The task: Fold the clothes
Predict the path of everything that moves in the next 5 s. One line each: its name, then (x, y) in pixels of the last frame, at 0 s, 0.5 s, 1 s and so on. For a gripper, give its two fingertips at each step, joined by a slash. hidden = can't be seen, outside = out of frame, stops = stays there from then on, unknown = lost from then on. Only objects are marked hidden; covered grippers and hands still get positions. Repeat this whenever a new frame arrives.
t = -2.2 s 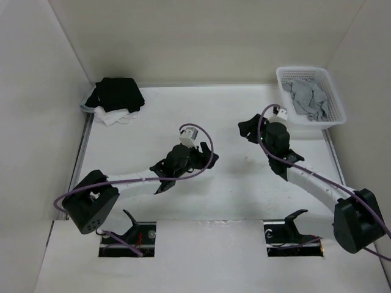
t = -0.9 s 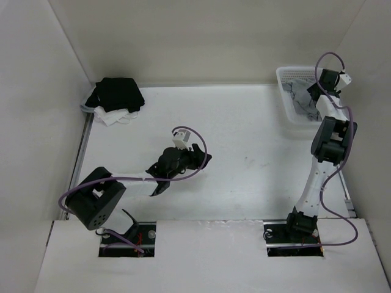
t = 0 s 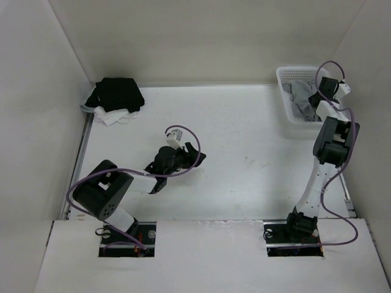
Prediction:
gray tank top: (305, 100) (290, 70) (235, 114) (192, 161) (192, 160) (194, 156) (203, 143) (206, 135) (206, 144) (206, 128) (207, 128)
robot's left gripper: (196, 155)/(205, 155) (195, 150)/(203, 149) (167, 136)/(175, 133) (164, 154)/(170, 151) (200, 164)/(210, 168) (199, 160)/(202, 161) (171, 140)/(174, 140) (135, 132)/(137, 132) (158, 157)/(164, 154) (153, 159)/(164, 154) (151, 162)/(159, 157)
robot's right gripper: (315, 102)/(315, 102) (320, 31)/(320, 31) (222, 103)/(225, 103) (224, 159)/(226, 160) (227, 160)/(234, 163) (230, 154)/(232, 155) (235, 121)/(235, 121) (278, 74)/(278, 74) (213, 57)/(214, 57) (218, 122)/(218, 122) (226, 161)/(229, 161)

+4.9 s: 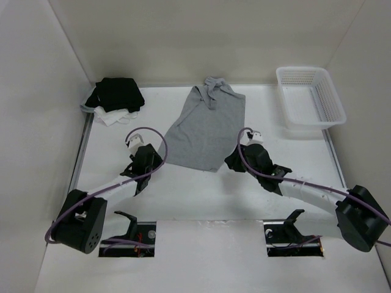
gray tank top: (206, 128) (207, 128) (207, 128) (207, 127) (209, 131) (214, 146) (214, 154) (208, 148) (204, 144) (205, 144) (208, 138)
robot's left gripper: (151, 161)/(159, 156) (154, 158)/(160, 154) (155, 156)/(157, 155) (156, 141)/(157, 140) (157, 140)/(158, 139) (145, 128)/(146, 127) (147, 143)/(148, 142) (150, 150)/(151, 149) (150, 150)/(152, 149) (150, 149)/(152, 148) (149, 132)/(150, 131)
robot's right gripper: (225, 159)/(229, 160) (227, 159)/(231, 160) (227, 157)/(233, 158) (235, 142)/(243, 145) (238, 140)/(238, 140) (241, 136)/(241, 136) (226, 115)/(232, 117) (228, 150)/(231, 151) (227, 153)/(231, 154) (229, 153)/(229, 153) (239, 134)/(239, 134)

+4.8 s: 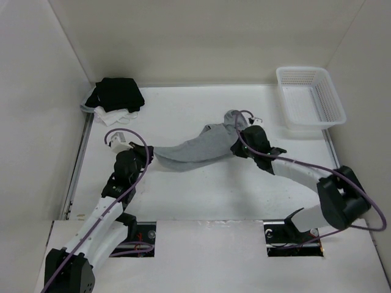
gray tank top: (205, 145) (213, 128) (208, 110) (192, 93) (182, 72) (180, 114) (179, 145) (179, 139) (183, 127) (185, 122) (185, 122)
robot's left gripper: (150, 147)/(151, 146) (125, 101)/(126, 100) (87, 83)/(89, 82) (119, 63)/(121, 61) (80, 34)/(82, 33) (118, 140)/(120, 139) (128, 169)/(129, 168) (126, 136)/(127, 135) (128, 100)/(129, 98) (147, 116)/(152, 111) (138, 153)/(143, 147)
robot's right gripper: (232, 147)/(232, 147) (277, 106)/(277, 106) (279, 67)/(279, 67) (242, 37)/(242, 37) (259, 12)/(259, 12) (235, 137)/(235, 137) (232, 194)/(232, 194) (227, 125)/(227, 125) (221, 89)/(221, 89) (228, 110)/(229, 111) (227, 136)/(232, 138)

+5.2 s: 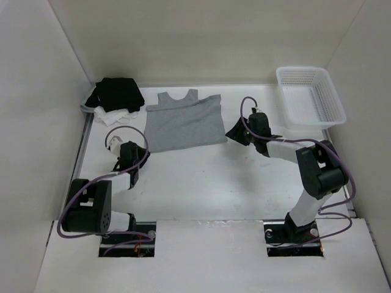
gray tank top: (185, 122) (185, 122) (185, 122) (185, 122) (187, 125) (193, 142) (199, 163) (199, 157) (197, 141) (198, 150) (199, 157)
robot's left gripper: (141, 157)/(146, 150) (144, 153)/(145, 151) (143, 152)/(144, 151) (142, 148)/(143, 146) (143, 141)/(144, 140) (118, 129)/(119, 129) (134, 138)/(136, 137) (150, 123)/(151, 122) (149, 129)/(150, 128) (147, 151)/(148, 150) (143, 169)/(145, 167)
robot's right gripper: (227, 134)/(232, 137) (226, 135)/(231, 138) (226, 139)/(230, 142) (225, 139)/(227, 140) (229, 141)/(229, 141) (258, 133)/(258, 133) (252, 133)/(252, 133) (236, 116)/(236, 116) (243, 129)/(243, 129) (244, 154)/(244, 154) (245, 165)/(249, 167)

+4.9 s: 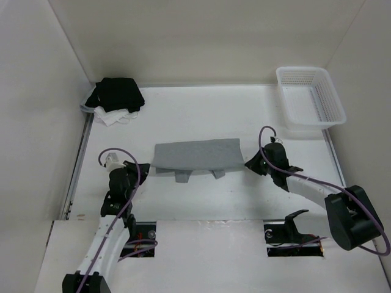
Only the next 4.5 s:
robot's left gripper: (146, 165)/(148, 163) (161, 162)/(164, 160) (177, 165)/(180, 164) (161, 160)/(164, 158) (167, 160)/(170, 158) (165, 155)/(168, 153) (158, 155)/(161, 153) (162, 159)/(167, 156) (161, 160)/(168, 158) (146, 165)/(156, 159)
robot's right gripper: (246, 164)/(246, 164) (241, 156)/(247, 160) (238, 156)/(243, 159) (235, 159)/(236, 160) (244, 150)/(244, 150) (222, 139)/(222, 139) (179, 151)/(181, 151) (191, 149)/(191, 149) (230, 148)/(230, 148) (231, 144)/(244, 147)

